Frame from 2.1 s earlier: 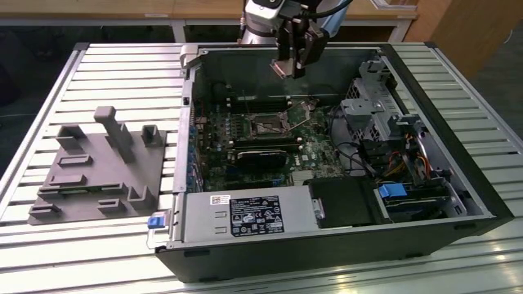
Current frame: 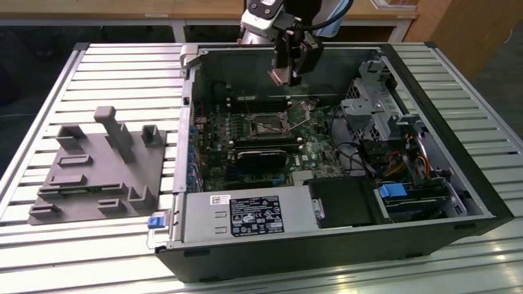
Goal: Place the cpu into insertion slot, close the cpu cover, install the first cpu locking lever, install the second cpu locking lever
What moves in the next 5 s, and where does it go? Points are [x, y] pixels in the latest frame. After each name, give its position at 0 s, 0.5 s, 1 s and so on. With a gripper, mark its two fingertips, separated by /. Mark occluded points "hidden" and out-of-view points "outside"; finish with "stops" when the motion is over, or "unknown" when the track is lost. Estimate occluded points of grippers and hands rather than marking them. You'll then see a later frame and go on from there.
silver CPU chip: [282, 76] [282, 77] [282, 77] [282, 78] [282, 79] [282, 79] [281, 81] [281, 82] [281, 82] [281, 85] [280, 88]
gripper: [292, 92]/[281, 76] [292, 93]/[282, 78] [291, 94]/[282, 78] [291, 94]/[282, 79] [291, 95]/[282, 79] [291, 96]/[282, 80] [290, 97]/[282, 81] [290, 98]/[284, 82] [289, 99]/[284, 83] [289, 101]/[283, 85] [288, 104]/[283, 89]

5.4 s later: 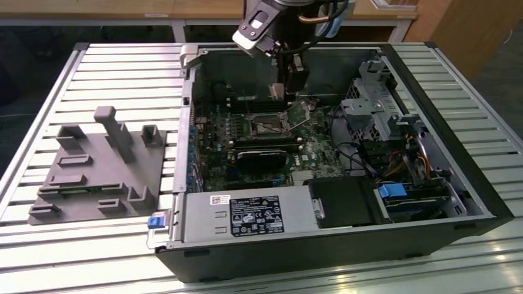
silver CPU chip: [280, 91] [280, 94] [279, 96] [277, 98] [276, 100] [275, 102] [275, 104] [274, 106] [274, 108] stops
gripper: [288, 107]/[282, 91] [287, 109]/[282, 93] [285, 112]/[280, 96] [284, 114]/[279, 98] [283, 115]/[278, 100] [282, 118]/[277, 103] [282, 120]/[277, 105] [281, 121]/[277, 106] [280, 123]/[276, 108] stops

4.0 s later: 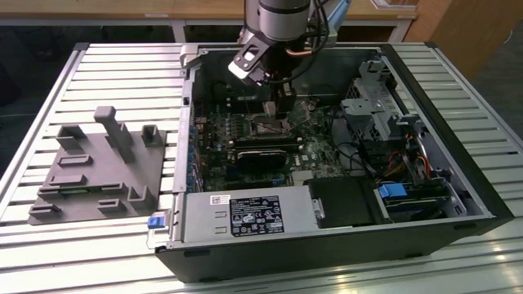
silver CPU chip: [274, 108] [273, 110] [272, 111] [271, 113] [270, 115] [270, 116] [269, 117] [269, 118] stops
gripper: [280, 123]/[276, 108] [278, 124]/[274, 109] [277, 126]/[273, 111] [276, 127]/[272, 112] [276, 129]/[272, 114] [275, 131]/[271, 116] [275, 131]/[271, 116] [274, 131]/[270, 117] stops

